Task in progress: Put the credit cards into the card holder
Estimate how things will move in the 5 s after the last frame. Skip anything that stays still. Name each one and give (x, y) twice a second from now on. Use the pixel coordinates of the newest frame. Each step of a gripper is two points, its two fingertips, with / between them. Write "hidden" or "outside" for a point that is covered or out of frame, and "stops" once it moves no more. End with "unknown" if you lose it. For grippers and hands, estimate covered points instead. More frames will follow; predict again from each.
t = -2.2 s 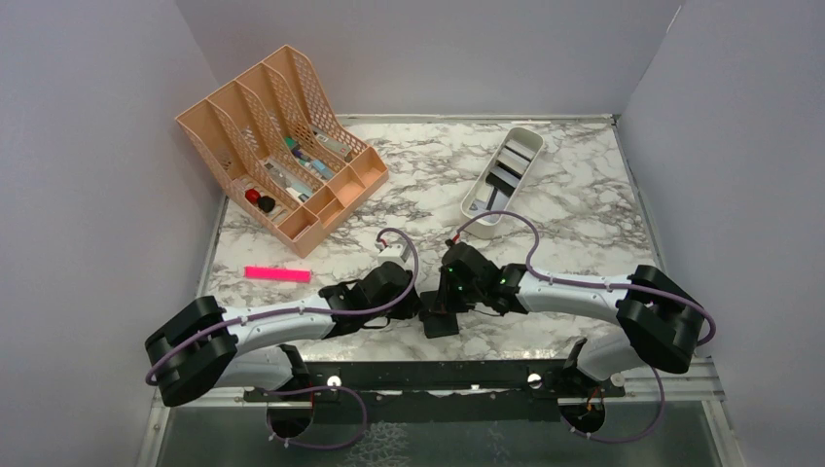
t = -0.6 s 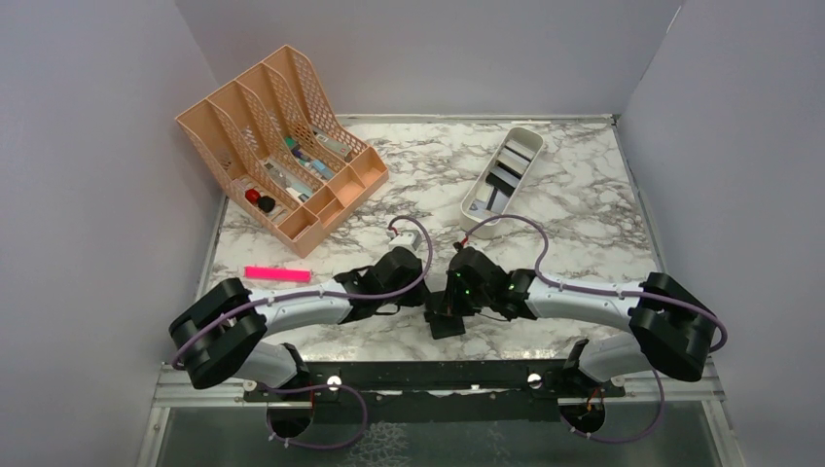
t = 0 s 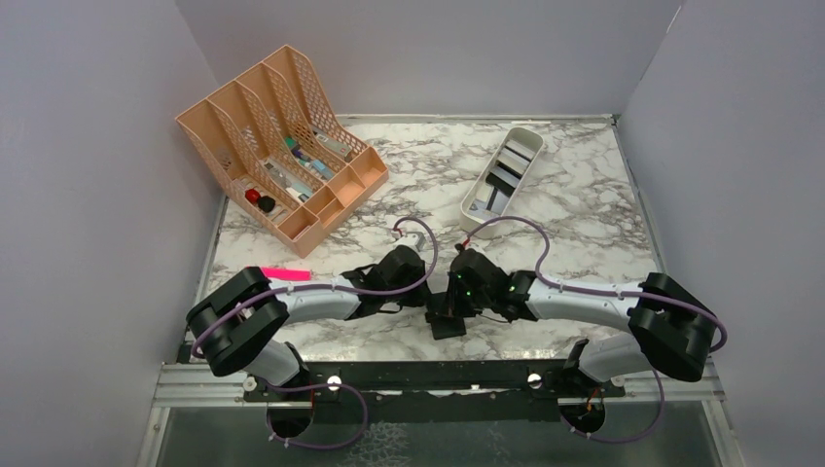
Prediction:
robot's left gripper: (427, 294)/(430, 295) (430, 292)/(434, 292) (430, 292)/(433, 292) (430, 292)/(434, 292) (430, 292)/(434, 292) (429, 293)/(432, 293) (425, 297)/(428, 298) (427, 300)/(428, 300) (436, 308)/(436, 308) (447, 303)/(448, 303) (447, 303)/(448, 303)
robot's right gripper: (442, 310)/(442, 310) (446, 309)/(446, 309) (449, 308)/(449, 308) (447, 307)/(447, 307) (447, 308)/(447, 308) (446, 308)/(446, 308) (447, 310)/(447, 310) (445, 311)/(445, 311) (445, 311)/(445, 311) (456, 305)/(458, 305) (457, 305)/(457, 305)

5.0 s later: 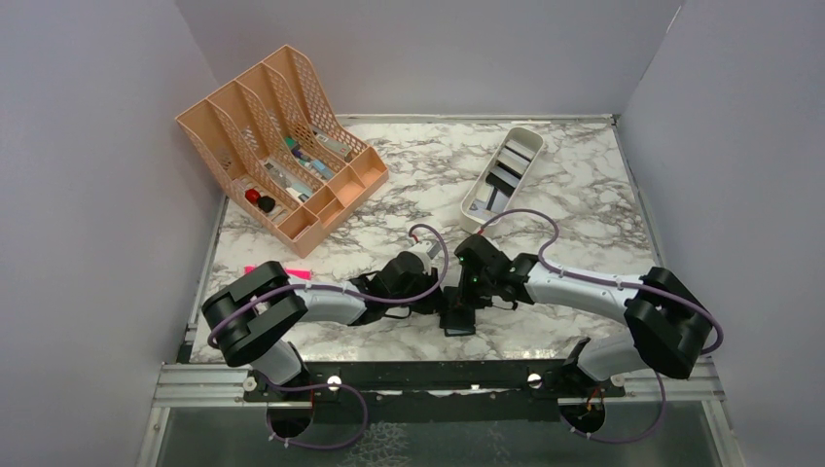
black card holder: (459, 311) (459, 311) (459, 311) (467, 316) (467, 316) (465, 317) (459, 323) (462, 323) (461, 323) (452, 315) (442, 304)
robot's left gripper: (447, 303)/(448, 303) (447, 303)/(447, 303) (446, 303)/(447, 303) (447, 304)/(448, 304) (436, 298)/(441, 299) (453, 286)/(461, 289) (435, 328)/(439, 330) (443, 297)/(452, 301) (441, 303)/(452, 309) (429, 314)/(437, 317) (443, 322)/(449, 324)
robot's right gripper: (457, 305)/(457, 305) (457, 309)/(457, 309) (455, 307)/(458, 308) (463, 300)/(464, 300) (464, 297)/(480, 299) (473, 306)/(486, 310) (433, 288)/(443, 288) (458, 281)/(471, 286) (473, 324)/(485, 338) (460, 312)/(469, 321) (440, 240)/(457, 242)

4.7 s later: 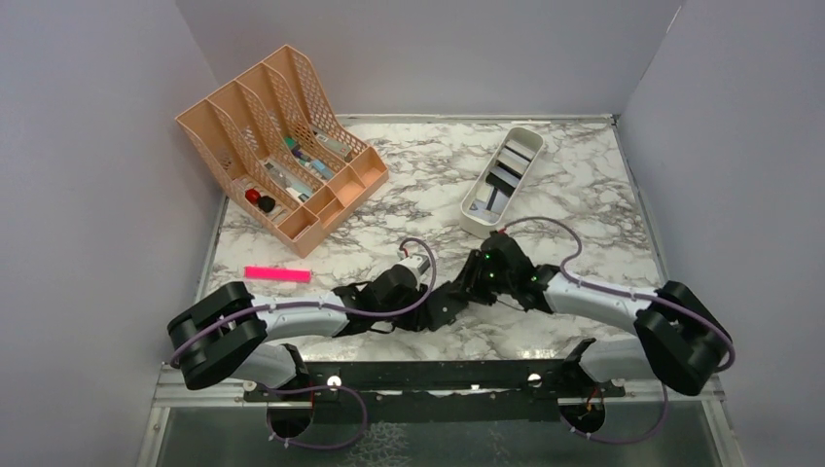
robot's left gripper: (426, 320)/(432, 322) (443, 308)/(453, 310) (416, 286)/(429, 288) (421, 296)/(430, 298) (426, 299)/(433, 301) (428, 301)/(436, 303) (429, 294)/(437, 296) stops
robot's right gripper: (447, 289)/(459, 295) (454, 253)/(467, 254) (457, 292)/(463, 293) (461, 301)/(464, 302) (463, 302)/(466, 303) (461, 296)/(463, 296) (466, 289)/(475, 290) (469, 301)/(474, 303) (465, 295)/(470, 297) (461, 292)/(466, 295) (458, 292)/(463, 294)

